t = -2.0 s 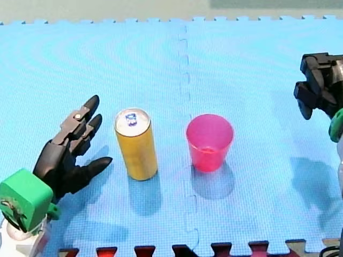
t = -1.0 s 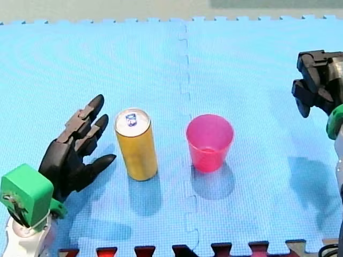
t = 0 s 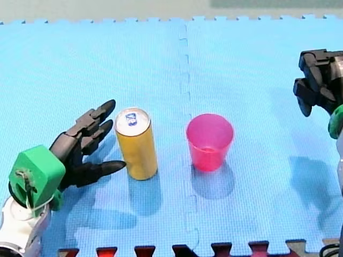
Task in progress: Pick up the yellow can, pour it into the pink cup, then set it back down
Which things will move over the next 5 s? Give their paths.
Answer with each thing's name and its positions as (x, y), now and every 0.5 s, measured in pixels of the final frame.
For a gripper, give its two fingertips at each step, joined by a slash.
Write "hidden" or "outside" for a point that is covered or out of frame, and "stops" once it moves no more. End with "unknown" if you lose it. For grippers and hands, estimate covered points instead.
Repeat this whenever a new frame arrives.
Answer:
yellow can: (137, 145) (137, 145) (137, 145) (137, 145) (137, 145) (139, 145) (141, 144) (141, 144) (141, 143) (141, 143) (136, 136)
left gripper: (125, 164)/(114, 101) (130, 165)/(120, 103) (134, 167)/(127, 105) (139, 173)/(136, 109) (140, 176)/(140, 111) (143, 176)/(145, 111) (149, 173)/(150, 108) (154, 167)/(151, 104) (157, 161)/(153, 105) (155, 161)/(153, 111) (150, 155)/(148, 106)

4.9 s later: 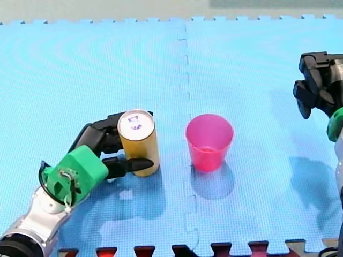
yellow can: (139, 143) (124, 108) (121, 86) (128, 70) (136, 55) (152, 60) (170, 72) (173, 77) stops
left gripper: (153, 163)/(152, 114) (141, 124)/(132, 78) (141, 103)/(129, 57) (148, 92)/(133, 44) (155, 81)/(137, 31) (168, 88)/(159, 35) (180, 100)/(180, 47) (177, 104)/(185, 51) (172, 102)/(187, 52) (169, 100)/(188, 52) (166, 100)/(192, 55)
right gripper: (307, 118)/(321, 97) (305, 118)/(320, 97) (302, 120)/(316, 100) (300, 122)/(313, 101) (298, 123)/(310, 102) (297, 123)/(308, 102) stops

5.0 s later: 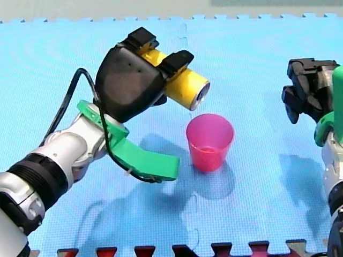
yellow can: (173, 77) (173, 79) (173, 79) (174, 79) (174, 77) (163, 78) (155, 80) (142, 81) (145, 91) (137, 95) (129, 108)
left gripper: (166, 100)/(192, 56) (164, 99)/(193, 59) (164, 99)/(193, 61) (165, 99)/(194, 61) (167, 99)/(193, 57) (164, 101)/(179, 52) (159, 102)/(162, 49) (157, 103)/(145, 49) (163, 114)/(145, 63) (155, 113)/(129, 66) (146, 123)/(115, 81)
right gripper: (294, 123)/(307, 101) (294, 123)/(307, 101) (295, 123)/(308, 101) (296, 123)/(308, 101) (296, 123)/(309, 101) (298, 123)/(312, 102) (301, 124)/(316, 103) (303, 124)/(318, 104) stops

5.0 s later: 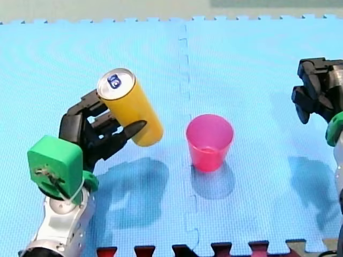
yellow can: (130, 107) (123, 123) (124, 129) (127, 132) (130, 136) (132, 141) (134, 145) stops
left gripper: (146, 122)/(115, 80) (139, 139)/(117, 96) (141, 146)/(122, 103) (144, 148)/(124, 104) (146, 151)/(126, 109) (148, 155)/(128, 114) (150, 159)/(130, 118) (152, 159)/(132, 118) (154, 162)/(130, 115) (155, 167)/(123, 109) (152, 169)/(125, 109)
right gripper: (305, 123)/(320, 102) (305, 123)/(320, 102) (308, 123)/(323, 102) (311, 122)/(326, 101) (312, 122)/(328, 100) (313, 122)/(329, 101) (313, 122)/(330, 101) (315, 121)/(332, 100) stops

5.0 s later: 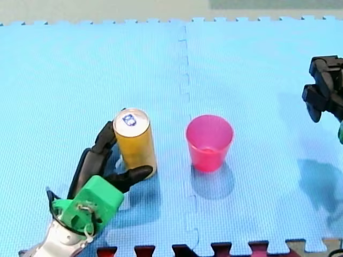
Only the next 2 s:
left gripper: (152, 169)/(125, 109) (139, 174)/(119, 110) (132, 173)/(111, 107) (123, 171)/(98, 105) (121, 168)/(95, 102)

